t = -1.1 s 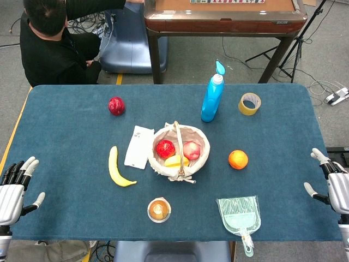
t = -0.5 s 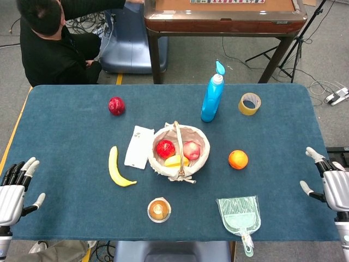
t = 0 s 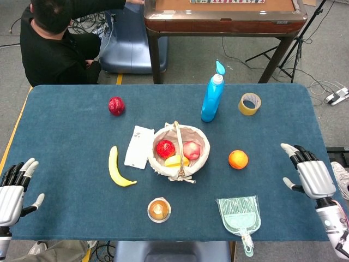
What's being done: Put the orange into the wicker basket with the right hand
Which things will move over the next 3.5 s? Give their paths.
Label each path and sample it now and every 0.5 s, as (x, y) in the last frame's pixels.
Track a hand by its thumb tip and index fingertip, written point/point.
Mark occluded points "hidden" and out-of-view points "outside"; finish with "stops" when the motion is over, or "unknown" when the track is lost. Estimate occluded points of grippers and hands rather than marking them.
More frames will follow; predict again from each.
orange: (238, 159) (238, 159) (238, 159) (236, 156) (222, 148) (192, 148) (178, 151) (178, 151)
left robot hand: (43, 195)/(38, 162) (42, 196)/(36, 163) (41, 196)/(35, 164) (39, 197)/(33, 165) (39, 197)/(32, 165) (36, 198)/(29, 165) (36, 197)/(29, 165) (41, 195)/(35, 163)
right robot hand: (284, 179)/(282, 145) (262, 174)/(254, 143) (246, 172)/(237, 145) (240, 166)/(233, 144) (229, 159)/(221, 134) (213, 157)/(203, 128) (243, 160)/(235, 129) (285, 175)/(284, 136)

